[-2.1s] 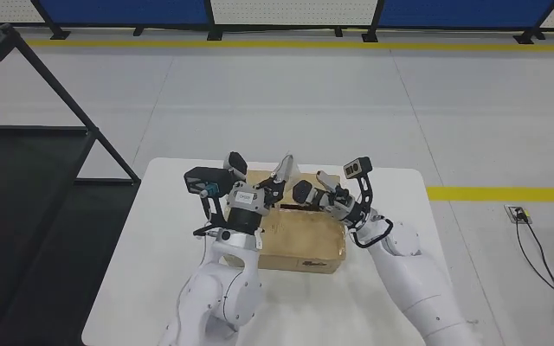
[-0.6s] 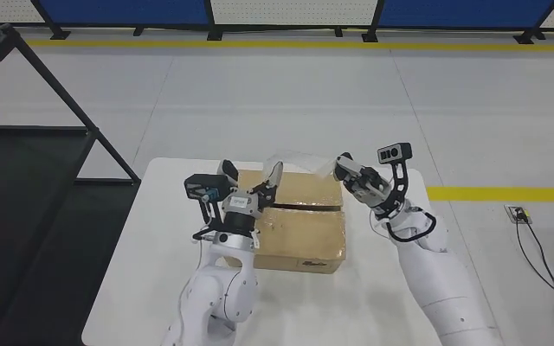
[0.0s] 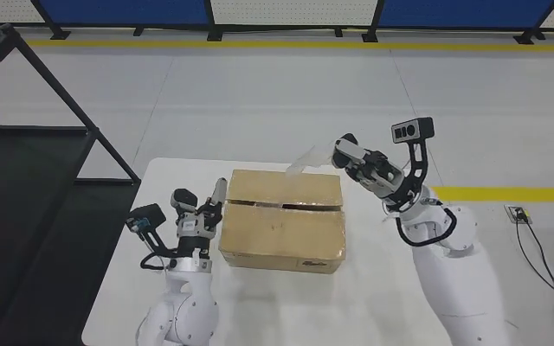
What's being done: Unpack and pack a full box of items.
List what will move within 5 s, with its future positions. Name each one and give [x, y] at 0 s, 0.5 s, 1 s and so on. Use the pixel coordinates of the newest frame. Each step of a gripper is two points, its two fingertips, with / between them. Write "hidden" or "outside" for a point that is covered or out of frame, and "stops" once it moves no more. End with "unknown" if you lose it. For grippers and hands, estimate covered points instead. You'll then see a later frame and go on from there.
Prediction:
clear tape strip: [306, 160] [292, 169] [290, 152] [293, 131] [296, 119] [302, 119] [307, 118] [309, 119] [308, 124] [306, 128] [284, 154]
robot's left gripper: [180, 192]/[225, 179] [172, 212]/[205, 193] [184, 207]/[219, 194] [230, 204]/[259, 199] [266, 207]/[278, 203] [288, 205]/[289, 198] [297, 208]/[294, 198] [300, 197]/[298, 193] [283, 184]/[283, 184] [244, 177]/[243, 177] [212, 184]/[212, 184]
robot's right gripper: [335, 141]/[335, 141] [313, 136]/[312, 136] [320, 114]/[320, 114] [338, 74]/[337, 74] [345, 61]/[344, 62] [351, 62]/[350, 62] [357, 60]/[357, 61] [358, 58]/[357, 59] [374, 59]/[374, 59] [385, 87]/[384, 87] [372, 135]/[371, 135]

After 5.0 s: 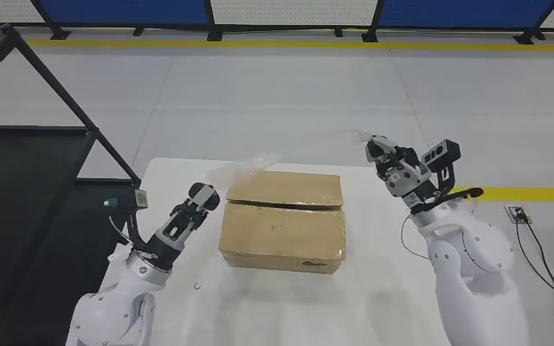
clear tape strip: [284, 154] [281, 171] [279, 187] [278, 199] [280, 202] [281, 202] [277, 208] stops
robot's left gripper: [212, 184]/[212, 184] [208, 190]/[208, 190] [212, 194]/[212, 194] [206, 200]/[206, 200] [213, 199]/[213, 199] stops
robot's right gripper: [372, 135]/[371, 135] [357, 170]/[357, 171] [355, 180]/[354, 180] [353, 208]/[353, 208] [354, 207]/[353, 213] [366, 194]/[358, 219] [385, 181]/[367, 219] [400, 169]/[369, 211] [362, 189]/[383, 203] [334, 199]/[384, 201] [308, 228]/[362, 199]

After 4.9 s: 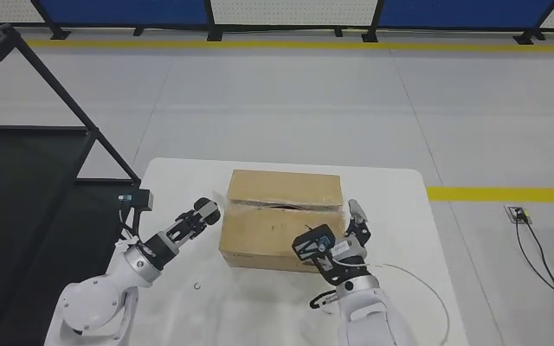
clear tape strip: [277, 208] [277, 208] [277, 207] [277, 206] [277, 204] [277, 202] [277, 200] [276, 200] [274, 198] [272, 196] [269, 193]
robot's left gripper: [216, 201]/[216, 201] [216, 201]/[216, 201] [216, 201]/[216, 201] [216, 201]/[216, 201] [216, 201]/[216, 201] [216, 201]/[216, 201] [216, 201]/[216, 201] [216, 201]/[216, 201] [216, 201]/[216, 201] [212, 199]/[212, 199] [202, 193]/[202, 193]
robot's right gripper: [304, 227]/[360, 199] [313, 229]/[361, 200] [319, 224]/[362, 196] [318, 222]/[361, 193] [324, 213]/[367, 188] [327, 199]/[377, 177] [319, 196]/[369, 172] [326, 197]/[352, 180] [336, 191]/[336, 190] [333, 195]/[333, 195] [334, 198]/[334, 197]

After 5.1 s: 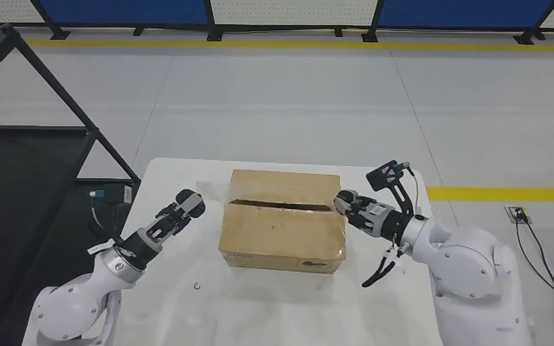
clear tape strip: [267, 191] [268, 192] [272, 197] [272, 200] [272, 202] [275, 206] stops
robot's left gripper: [201, 193]/[201, 193] [197, 194]/[197, 194] [199, 197]/[199, 197] [196, 200]/[196, 200] [199, 200]/[199, 200] [203, 200]/[203, 200] [209, 201]/[209, 201] [206, 198]/[206, 198] [208, 198]/[208, 198] stops
robot's right gripper: [333, 199]/[334, 198] [340, 200]/[340, 200] [343, 203]/[343, 203] [344, 202]/[345, 202] [344, 207]/[344, 207] [346, 211]/[346, 211] [343, 207]/[343, 207] [346, 205]/[346, 205] [345, 207]/[345, 207] [344, 209]/[344, 209] [339, 203]/[350, 213]

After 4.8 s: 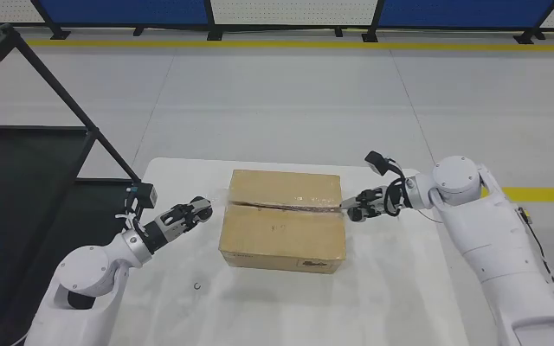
robot's right gripper: [339, 204]/[350, 213] [340, 202]/[352, 213] [340, 199]/[357, 215] [345, 189]/[365, 211] [354, 172]/[364, 186] [330, 203]/[330, 203] [321, 203]/[322, 203] [318, 204]/[319, 204] [311, 206]/[312, 206] [297, 208]/[297, 208] [289, 207]/[289, 207]

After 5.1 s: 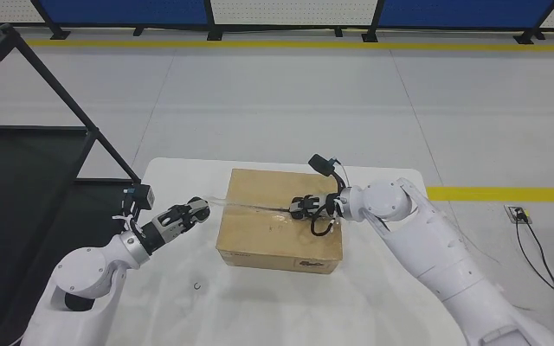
robot's left gripper: [208, 200]/[208, 200] [201, 215]/[198, 191] [175, 209]/[162, 184] [165, 211]/[146, 191] [167, 210]/[149, 189] [151, 211]/[126, 190] [146, 216]/[116, 196] [143, 221]/[113, 202] [167, 212]/[139, 193] [201, 203]/[188, 178] [210, 205]/[201, 178]
robot's right gripper: [289, 207]/[289, 207] [289, 207]/[290, 207] [285, 205]/[285, 205] [273, 205]/[274, 205] [273, 202]/[274, 202] [257, 202]/[257, 202] [237, 204]/[237, 204] [225, 204]/[226, 204] [229, 205]/[230, 205] [246, 197]/[247, 197] [266, 195]/[266, 195]

